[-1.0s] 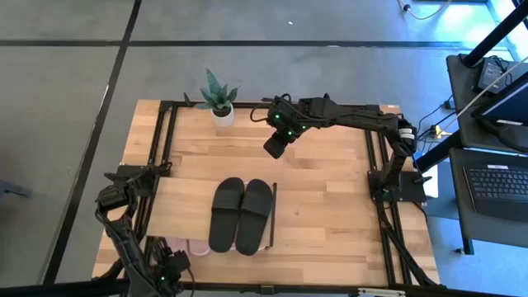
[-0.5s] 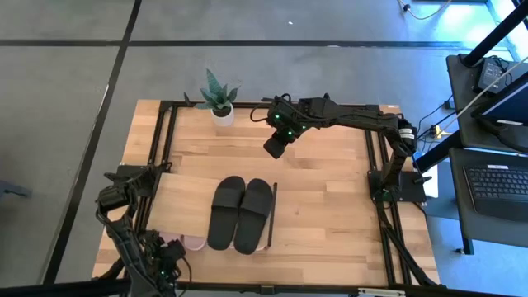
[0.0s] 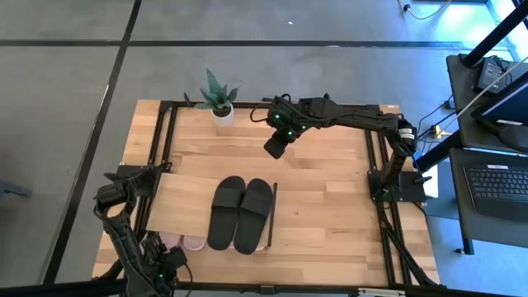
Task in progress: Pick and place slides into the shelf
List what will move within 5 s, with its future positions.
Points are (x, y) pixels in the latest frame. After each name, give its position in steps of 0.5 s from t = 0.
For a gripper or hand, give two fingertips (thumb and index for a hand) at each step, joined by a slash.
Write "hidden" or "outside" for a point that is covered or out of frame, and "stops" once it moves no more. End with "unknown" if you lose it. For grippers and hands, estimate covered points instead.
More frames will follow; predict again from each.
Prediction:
robot's left gripper: (165, 249)/(170, 259) (172, 260)/(176, 272) (195, 195)/(199, 205) (222, 134)/(225, 146) (227, 125)/(228, 136) (202, 137)/(202, 147) (195, 142)/(194, 151) (197, 145)/(196, 153) (206, 150)/(206, 158) stops
robot's right gripper: (273, 143)/(273, 143) (274, 144)/(275, 143) (285, 146)/(286, 145) (281, 158)/(281, 157) (300, 159)/(300, 158) (322, 164)/(322, 163) (327, 169)/(327, 167) (329, 172)/(329, 171) (329, 169)/(329, 168) (325, 167)/(325, 166) (332, 154)/(332, 153)

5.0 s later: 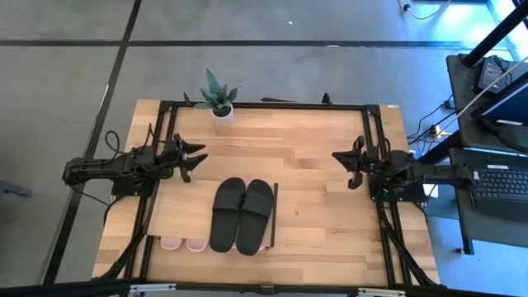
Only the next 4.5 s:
human hand: outside outside outside outside outside outside (526, 249)/(524, 244) (503, 228)/(497, 218) (497, 223)/(490, 212) (497, 223)/(490, 212)

